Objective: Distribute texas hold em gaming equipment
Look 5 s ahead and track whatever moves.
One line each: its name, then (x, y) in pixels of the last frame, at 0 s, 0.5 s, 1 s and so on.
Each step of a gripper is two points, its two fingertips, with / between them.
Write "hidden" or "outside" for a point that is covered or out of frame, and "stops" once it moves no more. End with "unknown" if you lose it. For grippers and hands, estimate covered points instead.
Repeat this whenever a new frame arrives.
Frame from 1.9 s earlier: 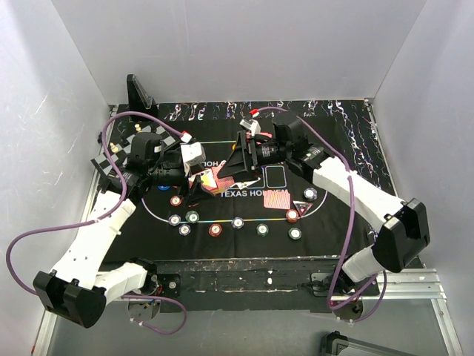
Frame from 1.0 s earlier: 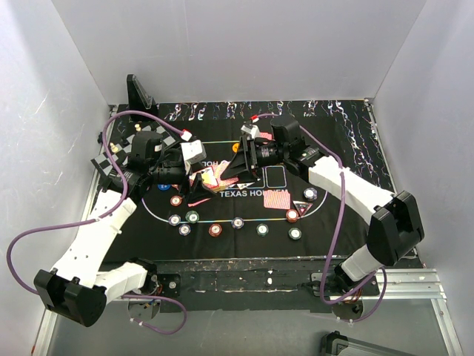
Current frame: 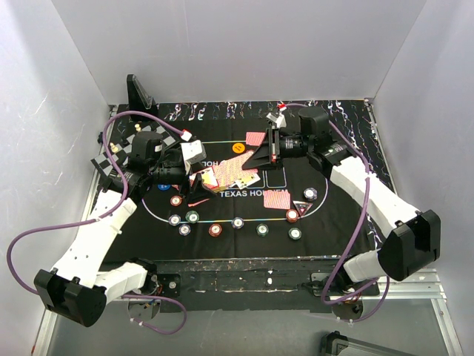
red-backed playing card: (239, 165) (251, 156) (249, 172) (241, 183) (236, 186) stops
red-backed playing card: (221, 176) (221, 176) (221, 176) (221, 177) (221, 177) (221, 177) (221, 177) (222, 177) (224, 177) (229, 176) (236, 175)
right gripper: (242, 167)/(244, 168) (254, 156)/(256, 157) (251, 170)/(253, 171) (242, 181)/(245, 182) (238, 184)/(243, 185) (243, 177)/(252, 180) (234, 149)/(248, 156) (215, 171)/(230, 173) (217, 176)/(230, 178) (226, 175)/(229, 176) (234, 173)/(236, 174)

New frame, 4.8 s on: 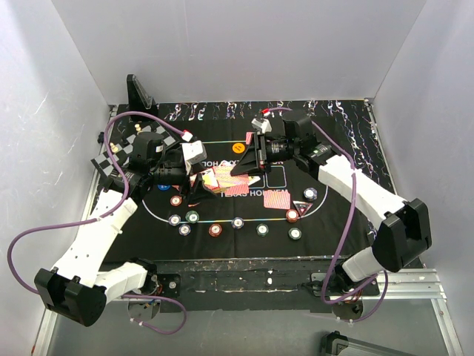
red-backed playing card: (233, 175) (243, 174) (251, 168) (248, 163) (236, 160) (236, 167) (236, 179) (235, 188) stops
right gripper: (230, 174)/(233, 175) (242, 171)/(244, 173) (251, 165)/(253, 166) (249, 159)/(251, 160) (236, 157)/(238, 158) (235, 164)/(237, 165) (235, 175)/(237, 176) (236, 184)/(240, 184) (238, 185)/(246, 185) (243, 182)/(254, 183) (248, 162)/(259, 162)

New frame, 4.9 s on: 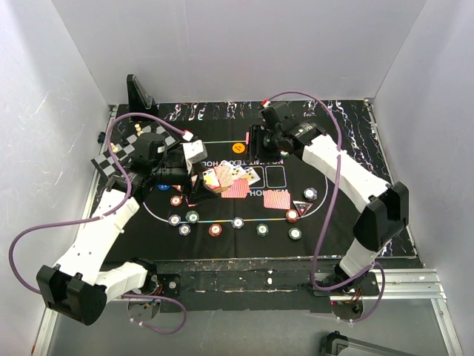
red playing card box: (210, 179) (211, 180) (212, 179) (211, 177) (213, 174) (214, 171) (219, 179) (221, 214) (212, 223) (207, 231) (214, 236)
left gripper: (218, 195)/(209, 169) (218, 196)/(210, 170) (219, 195)/(210, 169) (219, 193)/(209, 167) (219, 190)/(210, 164) (219, 187)/(210, 160) (217, 185)/(207, 157) (194, 163)/(181, 144) (182, 170)/(171, 148) (172, 177)/(163, 153) (169, 181)/(162, 156)
right gripper: (250, 160)/(261, 161) (235, 174)/(247, 172) (238, 173)/(253, 172) (249, 164)/(266, 165) (232, 167)/(248, 169) (216, 170)/(229, 173) (216, 179)/(227, 181) (222, 209)/(229, 206) (214, 218)/(223, 214) (209, 226)/(220, 222) (229, 215)/(240, 213)

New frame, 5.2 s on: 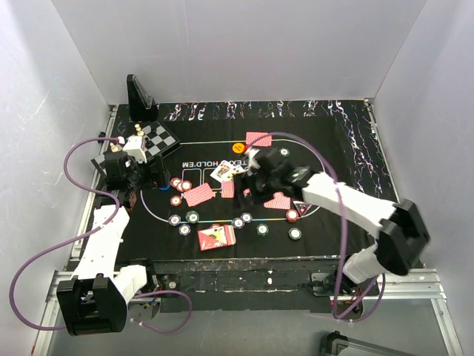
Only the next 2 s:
left gripper: (167, 184)/(162, 159) (166, 195)/(165, 167) (174, 191)/(169, 165) stops
right gripper: (238, 208)/(250, 207) (326, 174)/(334, 181) (332, 180)/(340, 186) (329, 184)/(337, 190) (326, 186)/(335, 192)

